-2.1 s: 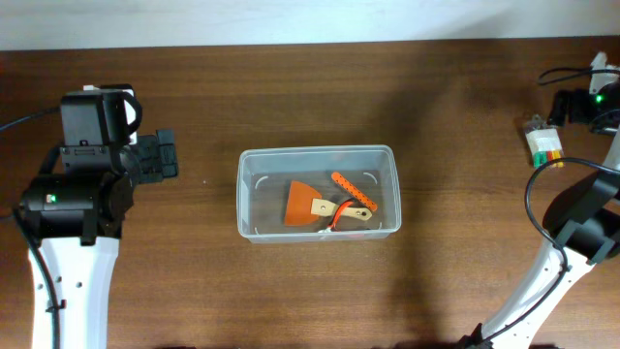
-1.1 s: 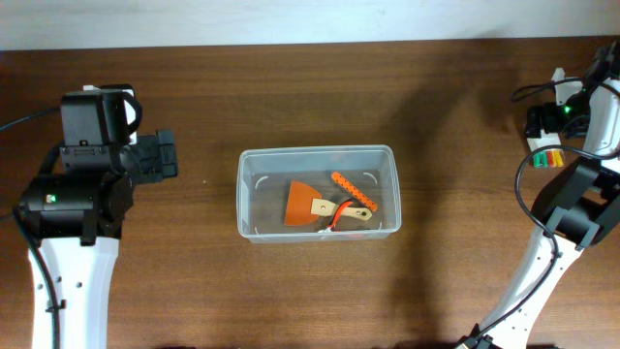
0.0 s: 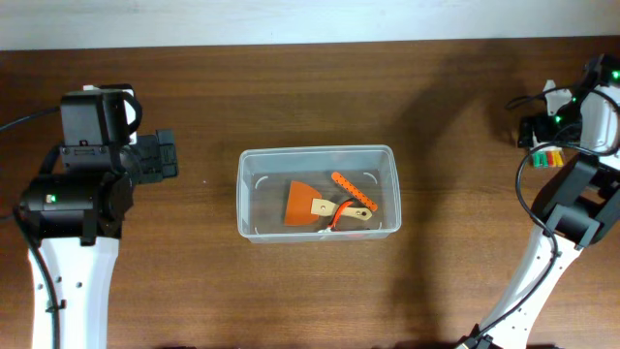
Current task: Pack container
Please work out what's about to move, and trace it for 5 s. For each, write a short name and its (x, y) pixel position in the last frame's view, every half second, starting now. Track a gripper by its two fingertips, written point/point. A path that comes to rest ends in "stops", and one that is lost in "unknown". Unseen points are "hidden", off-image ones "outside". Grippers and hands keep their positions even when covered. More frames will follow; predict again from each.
clear pack of colorful screwdrivers: (543, 142) (543, 142) (543, 142) (542, 142) (545, 138) (557, 113) (510, 78) (403, 85) (346, 122) (335, 163) (325, 197)
robot's right gripper: (518, 144)/(558, 144) (515, 145)/(554, 146) (516, 142)/(556, 143) (521, 141)/(550, 142) (526, 141)/(549, 142) (543, 114)/(567, 114) (498, 59)/(525, 49) (367, 85)/(385, 62) (298, 150)/(308, 125) (312, 195)/(321, 172) (317, 212)/(324, 191)

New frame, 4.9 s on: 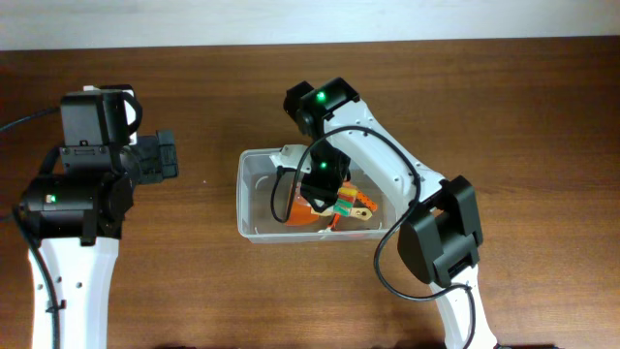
clear pack of colorful screwdrivers: (326, 196) (318, 204) (311, 211) (309, 212) (306, 213) stops
robot's right gripper: (317, 211)/(325, 189) (313, 212)/(321, 190) (308, 208)/(319, 178) (324, 120)/(364, 80) (445, 114)/(523, 95) (558, 215)/outside (498, 214)/(563, 231) (482, 210)/(546, 220) (478, 200)/(548, 192) (475, 216)/(543, 210) (461, 208)/(524, 202)

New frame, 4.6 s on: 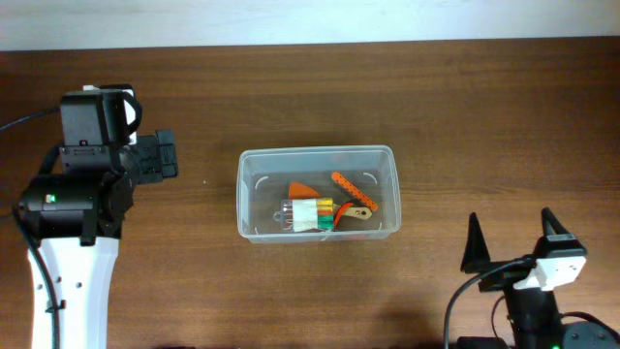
robot's left gripper: (95, 150)/(159, 142) (95, 150)/(159, 142) (95, 150)/(159, 142) (95, 150)/(159, 142) (95, 150)/(159, 143) (95, 150)/(159, 143) (95, 150)/(159, 143) (92, 151)/(158, 144) (101, 207)/(168, 199) (126, 194)/(189, 193) (138, 208)/(197, 207)
robot's right gripper: (472, 216)/(539, 210) (458, 207)/(519, 200) (441, 210)/(497, 201) (435, 209)/(489, 200) (428, 218)/(478, 209) stops

